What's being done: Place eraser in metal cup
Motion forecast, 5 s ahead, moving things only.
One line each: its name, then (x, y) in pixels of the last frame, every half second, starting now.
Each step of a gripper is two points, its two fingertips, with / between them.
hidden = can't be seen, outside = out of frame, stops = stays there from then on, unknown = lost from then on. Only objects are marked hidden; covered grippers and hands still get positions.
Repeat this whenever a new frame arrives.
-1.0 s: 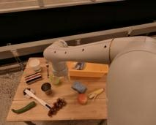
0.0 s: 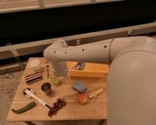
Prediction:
robot's right gripper: (55, 82)/(70, 80) (55, 82)/(70, 80) (55, 82)/(70, 80) (51, 78)/(65, 74) (41, 75)/(53, 67) (37, 76)/(45, 67) (34, 78)/(40, 69) (32, 81)/(36, 71) (29, 83)/(33, 72) (28, 83)/(31, 71) (28, 83)/(31, 72)

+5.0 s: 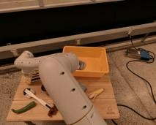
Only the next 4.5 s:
striped eraser: (33, 78) (34, 78) (34, 78) (34, 76) (35, 77) (35, 78) (37, 78) (39, 79) (41, 81) (43, 85)
robot's right gripper: (28, 83)/(31, 72) (29, 84)/(32, 73) (29, 82)/(32, 74) (32, 76)/(33, 75) (32, 76)/(32, 75) (32, 77)/(32, 76) (31, 75)/(32, 74) (35, 76)/(35, 75) (38, 80)/(39, 79) (39, 87)/(43, 80)

